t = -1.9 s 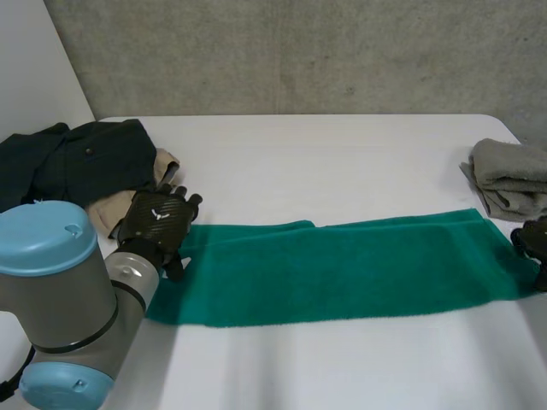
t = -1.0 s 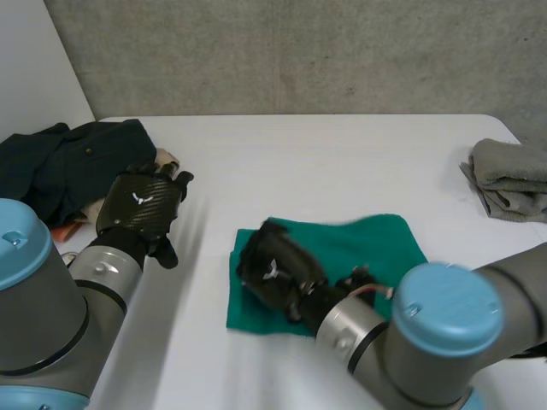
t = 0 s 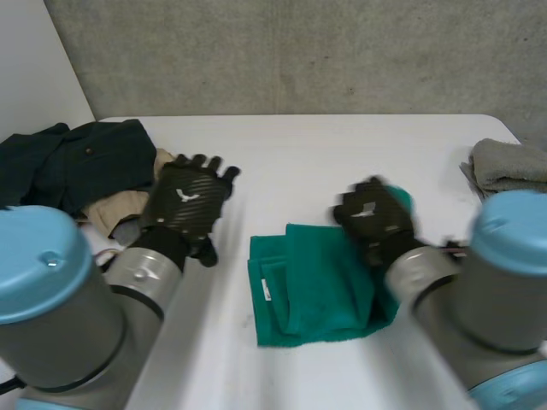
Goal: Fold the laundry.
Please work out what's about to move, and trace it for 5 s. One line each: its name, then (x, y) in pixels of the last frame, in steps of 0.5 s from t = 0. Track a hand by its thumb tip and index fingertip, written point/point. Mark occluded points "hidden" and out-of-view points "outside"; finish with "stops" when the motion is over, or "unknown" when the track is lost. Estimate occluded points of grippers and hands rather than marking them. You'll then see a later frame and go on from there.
green towel: (327, 273) (314, 281) (305, 287) (302, 288) (297, 288) (290, 273) (364, 233) (458, 188) (514, 162) (513, 165) (512, 167)
left robot hand: (210, 261)/(235, 171) (249, 278)/(269, 190) (268, 302)/(282, 215) (269, 279)/(287, 185) (269, 261)/(296, 172) (270, 261)/(298, 172) (279, 256)/(310, 163) (291, 248)/(325, 150) (264, 234)/(296, 144) (179, 214)/(202, 148) (95, 193)/(108, 152)
right robot hand: (363, 252)/(338, 214) (352, 277)/(323, 212) (341, 296)/(309, 221) (352, 293)/(315, 219) (335, 339)/(294, 273) (325, 315)/(295, 268) outside outside outside outside (409, 274)/(368, 197)

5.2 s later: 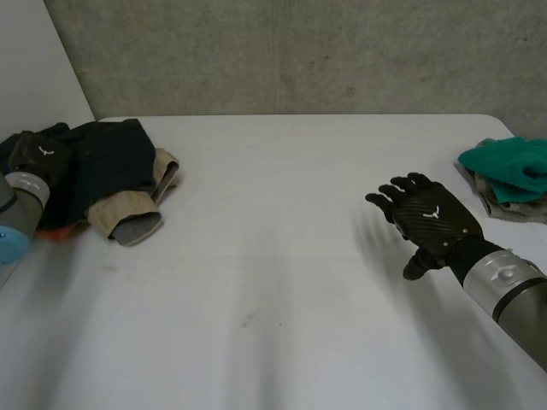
dark navy shorts: (73, 171) (243, 202) (379, 227) (373, 224) (345, 217) (317, 233) (314, 237) (317, 232) (333, 261) (337, 268) (336, 267)
left robot hand: (62, 184)/(70, 154) (218, 196)/(237, 145) (323, 210)/(348, 140) (233, 232)/(251, 144) (199, 230)/(211, 130) (197, 235)/(212, 138) (231, 258)/(251, 190) (200, 241)/(217, 176) (216, 292)/(231, 213) (211, 284)/(230, 192) (241, 374)/(272, 293)
right robot hand: (409, 274)/(368, 197) (438, 258)/(409, 181) (448, 250)/(429, 171) (376, 259)/(356, 182) (307, 226)/(282, 176) (345, 265)/(321, 187) (401, 303)/(375, 227) (439, 218)/(421, 177) (437, 181)/(419, 130) (456, 252)/(424, 179) (432, 349)/(404, 287)

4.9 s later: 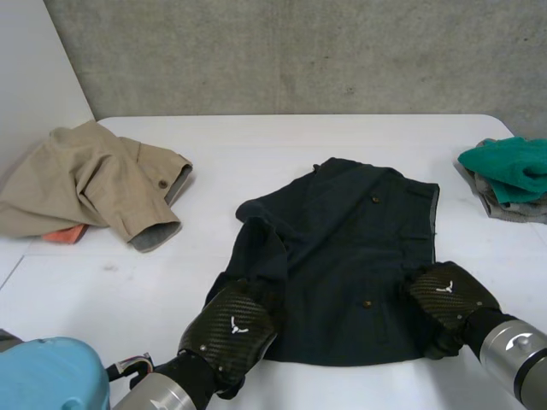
dark navy shorts: (337, 268) (332, 263) (337, 236) (300, 173) (319, 224) (315, 241) (316, 240) (320, 234) (343, 258) (345, 228) (342, 220)
left robot hand: (244, 383)/(278, 295) (231, 342)/(248, 286) (209, 274)/(230, 222) outside (212, 82)/(219, 30) (222, 170)/(236, 99) (220, 373)/(247, 294) (220, 336)/(241, 271) (239, 288)/(261, 232) (265, 192)/(278, 128) (263, 193)/(280, 119)
right robot hand: (432, 353)/(403, 289) (436, 333)/(409, 280) (461, 266)/(437, 218) (507, 71)/(492, 41) (433, 132)/(414, 87) (418, 205)/(388, 137) (440, 301)/(409, 249) (454, 285)/(428, 243) (461, 265)/(432, 233) (436, 196)/(415, 151) (441, 208)/(422, 156)

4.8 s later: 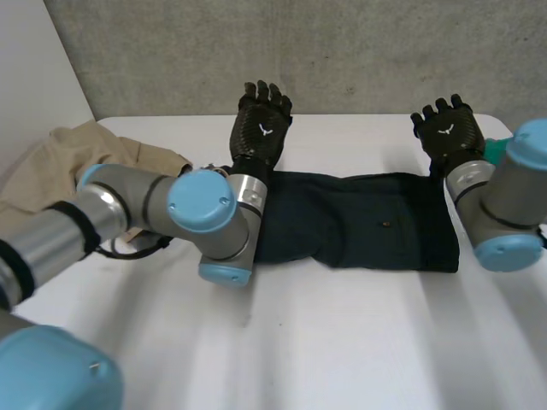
dark navy shorts: (344, 220) (340, 220) (337, 228) (333, 237) (335, 241) (337, 243) (335, 242) (338, 178) (417, 167) (496, 156) (527, 151)
left robot hand: (270, 173)/(287, 100) (251, 224)/(270, 148) (264, 207)/(285, 127) (276, 191)/(300, 107) (278, 201)/(302, 114) (280, 216)/(304, 130) (286, 226)/(318, 144) (287, 225)/(318, 138) (308, 228)/(348, 134) (328, 231)/(379, 129) (327, 183)/(366, 64)
right robot hand: (434, 177)/(415, 116) (451, 254)/(433, 215) (415, 231)/(394, 173) (378, 208)/(354, 130) (387, 216)/(358, 139) (397, 241)/(361, 172) (367, 281)/(332, 225) (376, 181)/(352, 141) outside outside outside

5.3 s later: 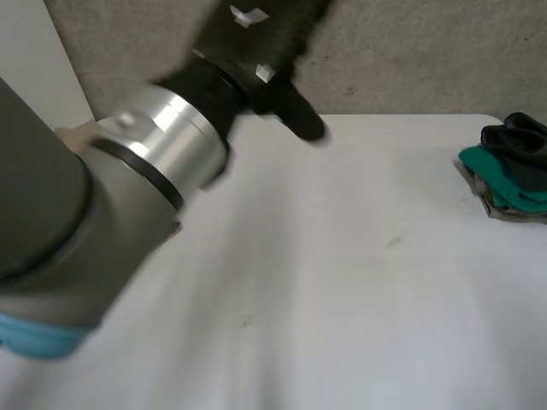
khaki shorts: (94, 185) (94, 185) (189, 141) (259, 186) (303, 269) (305, 239) (311, 136) (303, 237) (288, 194) (273, 150) (268, 140)
left robot hand: (318, 134)/(342, 0) (99, 183)/(119, 122) (177, 90)/(184, 41) (217, 123)/(222, 57) (226, 238)/(237, 150) (197, 263)/(214, 212) (145, 44)/(164, 13) (227, 157)/(234, 78) outside outside outside
right robot hand: outside (428, 231)/(394, 149) (445, 241)/(417, 159) (455, 254)/(434, 170) (446, 272)/(432, 196) (415, 247)/(403, 203) (483, 53)/(477, 16) (399, 167)/(385, 95) outside outside outside

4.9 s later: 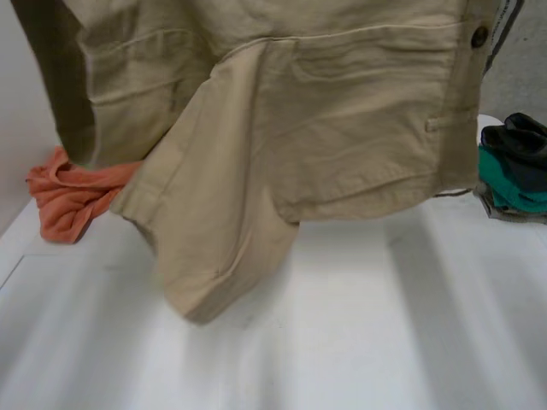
khaki shorts: (261, 115) (295, 239) (295, 252) (294, 249) (305, 255) (332, 274) (342, 225) (340, 231) (337, 239) (320, 243) (309, 243)
left robot hand: outside (198, 92)/(202, 8) (232, 267)/(254, 177) (231, 373)/(253, 292) (228, 362)/(245, 301) (235, 335)/(251, 294) (262, 172)/(279, 126) (263, 181)/(285, 104) (234, 198)/(255, 110) (215, 193)/(231, 99) (256, 179)/(270, 85)
right robot hand: outside (384, 136)/(376, 57) (426, 255)/(380, 196) (426, 260)/(397, 227) (456, 282)/(427, 246) (483, 315)/(445, 278) (434, 206)/(413, 166) (432, 224)/(408, 159) (427, 204)/(405, 157) (351, 210)/(315, 147) (344, 190)/(328, 98)

